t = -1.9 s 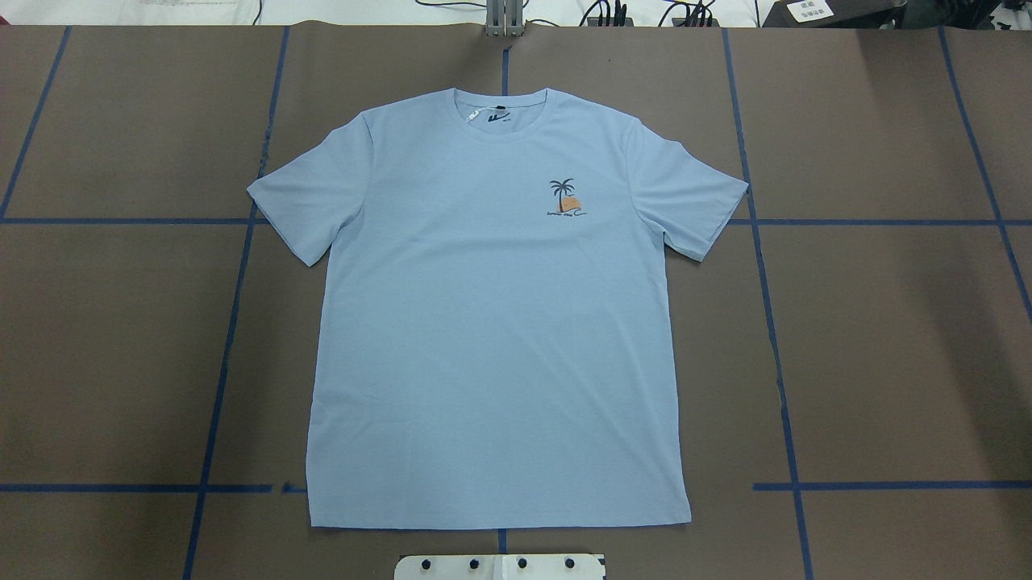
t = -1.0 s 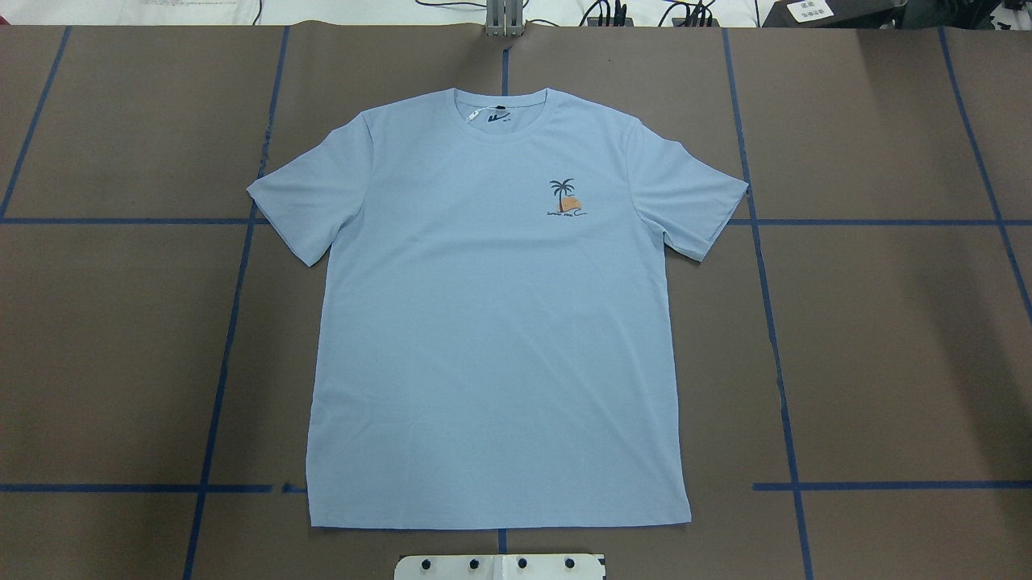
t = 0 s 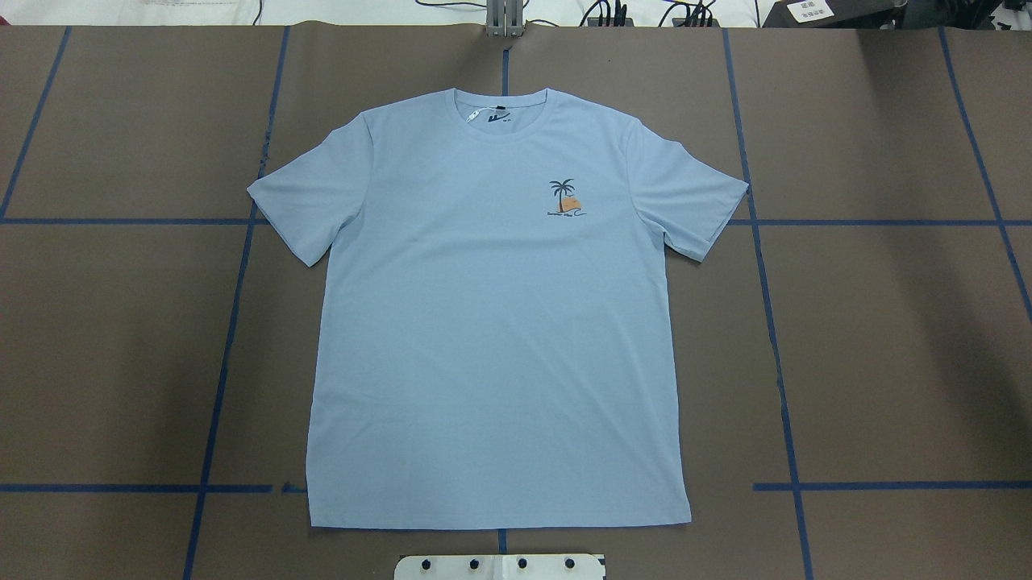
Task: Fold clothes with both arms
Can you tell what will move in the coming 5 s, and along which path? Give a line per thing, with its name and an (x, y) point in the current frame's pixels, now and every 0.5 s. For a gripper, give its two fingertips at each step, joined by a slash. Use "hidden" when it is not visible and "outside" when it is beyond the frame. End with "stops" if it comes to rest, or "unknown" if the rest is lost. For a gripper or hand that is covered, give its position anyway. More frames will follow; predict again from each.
robot's right gripper: outside (855, 126)/(910, 121) (741, 146)/(784, 144) (719, 177)/(754, 174) (721, 185)/(750, 182) (730, 181)/(731, 181) (686, 155)/(687, 155) (606, 160)/(607, 160) (577, 164)/(578, 164) (570, 156)/(570, 156) (547, 132)/(563, 142)

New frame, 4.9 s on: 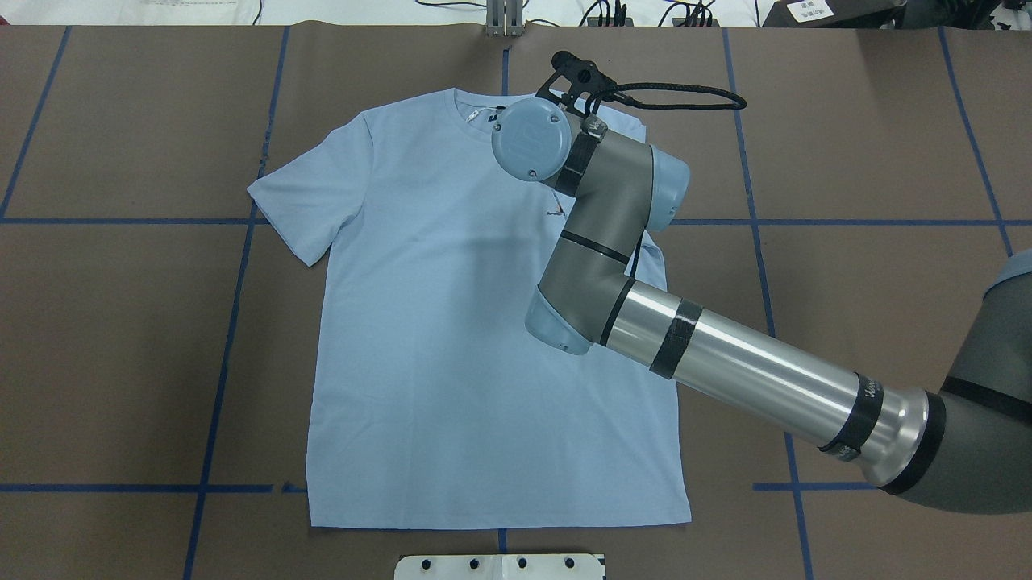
robot's left gripper: outside outside (3, 78)/(58, 95) (169, 139)/(207, 137) (227, 176)/(255, 173) (234, 180)/(262, 177) (240, 185)/(268, 183) (250, 196)/(278, 194) (266, 195)/(271, 195) (297, 175)/(298, 175) (357, 173)/(358, 173)
robot's right gripper: (555, 138)/(562, 142) (538, 107)/(586, 124) (655, 64)/(717, 69) (838, 19)/(905, 10) (865, 21)/(933, 11) (869, 25)/(937, 15) (869, 27)/(937, 17) stops

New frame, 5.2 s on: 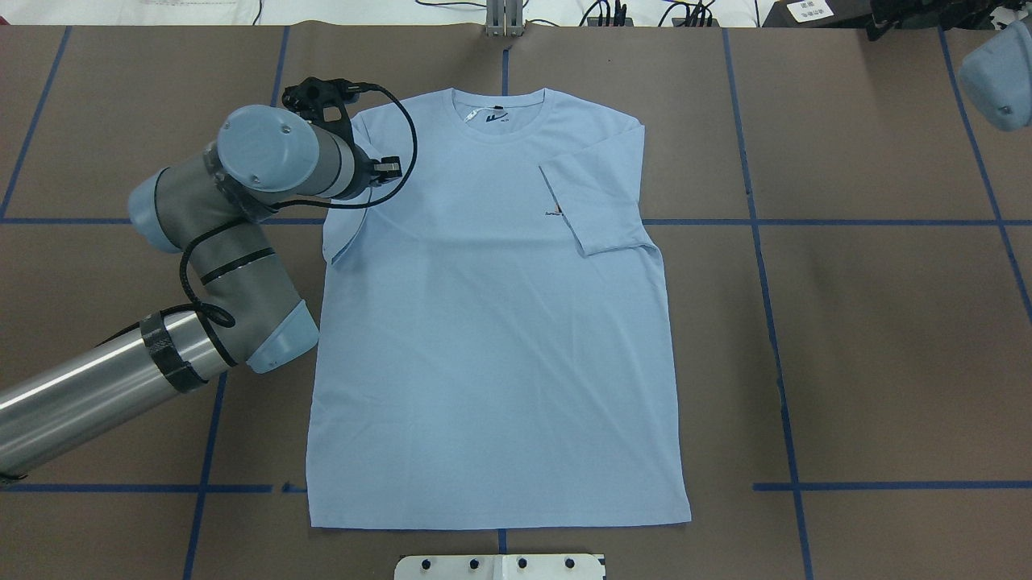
robot's left gripper: (376, 179)/(377, 179) (379, 184)/(388, 182) (359, 189)/(414, 188) (338, 254)/(399, 256) (306, 389)/(370, 385) (301, 498)/(350, 490) (309, 520)/(351, 512) (318, 518)/(348, 513) (326, 514)/(334, 513) (335, 508)/(336, 507) (340, 493)/(341, 493)
robot's right gripper: (870, 35)/(938, 25) (860, 47)/(927, 37) (815, 98)/(878, 94) (744, 237)/(808, 247) (692, 388)/(755, 405) (686, 433)/(747, 449) (685, 435)/(747, 451) (684, 437)/(746, 453) (684, 444)/(743, 461) (692, 470)/(735, 488) (680, 498)/(720, 513)

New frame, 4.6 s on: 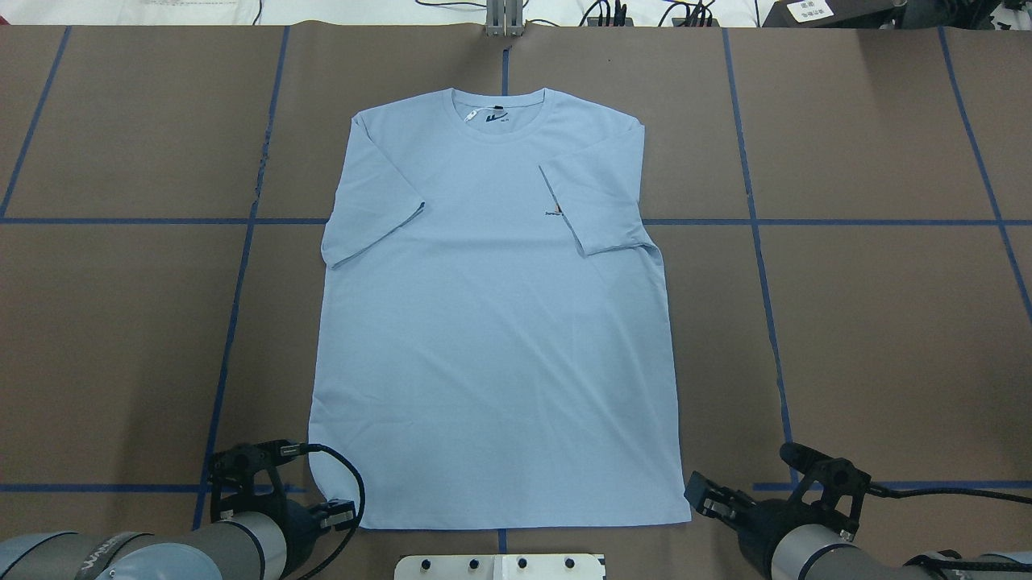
light blue T-shirt: (497, 317) (497, 317) (497, 317) (497, 318) (502, 325) (507, 332) (510, 364) (506, 324) (506, 274) (506, 268) (505, 262)
robot's left gripper: (336, 506)/(337, 505) (340, 490)/(341, 490) (340, 486)/(341, 486) (339, 486)/(341, 486) (339, 485)/(340, 485) (335, 492)/(336, 491) (296, 531)/(297, 530) (285, 374)/(286, 374) (310, 216)/(312, 216) (349, 180)/(350, 180) (360, 171)/(361, 171)
robot's right gripper: (692, 477)/(734, 495) (671, 500)/(710, 515) (659, 498)/(690, 509) (667, 498)/(693, 507) (683, 504)/(684, 505) (704, 508)/(706, 509) (749, 498)/(751, 499) (732, 365)/(734, 366) (699, 213)/(701, 214) (675, 148)/(676, 148) (666, 151)/(667, 151)

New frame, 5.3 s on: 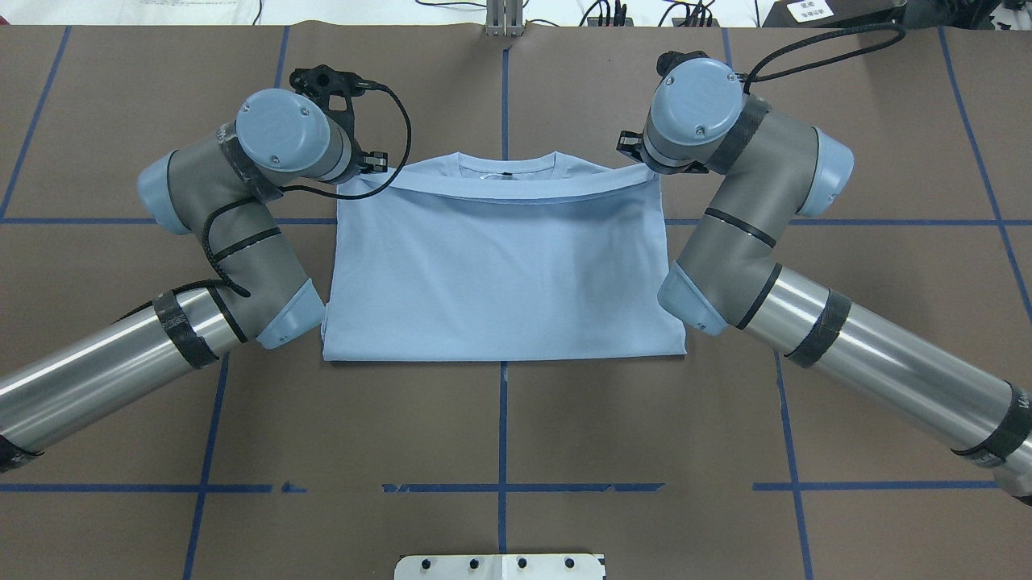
light blue T-shirt: (503, 261) (500, 260) (500, 259) (500, 259) (500, 259) (500, 259) (500, 259) (488, 255) (457, 244) (415, 211) (390, 190)
robot's left gripper: (357, 167)/(358, 167) (352, 162)/(360, 163) (310, 183)/(363, 190) (274, 288)/(331, 292) (303, 339)/(343, 339) (319, 339)/(352, 339) (324, 340)/(345, 340) (329, 331)/(329, 331) (272, 238)/(272, 238) (262, 111)/(263, 111) (259, 70)/(265, 72)
robot's right gripper: (655, 165)/(657, 166) (643, 173)/(655, 175) (643, 144)/(693, 149) (647, 138)/(707, 144) (648, 138)/(708, 143) (649, 139)/(709, 144) (652, 141)/(712, 146) (652, 142)/(712, 147) (650, 144)/(710, 149) (647, 143)/(707, 148) (631, 147)/(690, 154)

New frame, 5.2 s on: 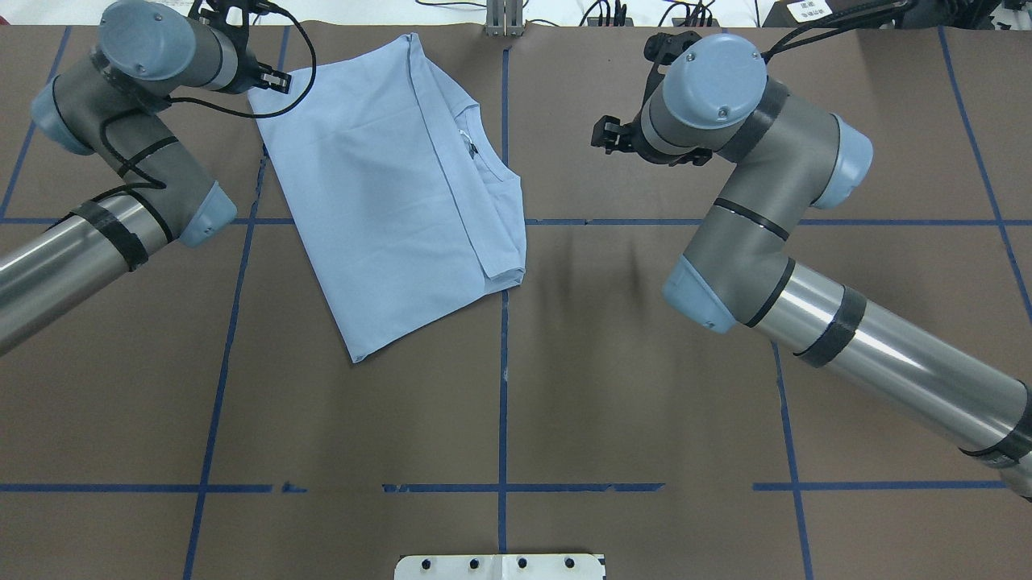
robot's left gripper: (259, 72)/(284, 81) (254, 78)/(307, 94) (258, 85)/(310, 101) stops
robot's right gripper: (608, 149)/(666, 160) (530, 161)/(569, 174) (504, 189)/(531, 198) (508, 210)/(528, 215) (511, 215)/(524, 219) (520, 220)/(520, 220) (512, 215)/(530, 219) (509, 213)/(537, 221) (509, 215)/(535, 221) stops

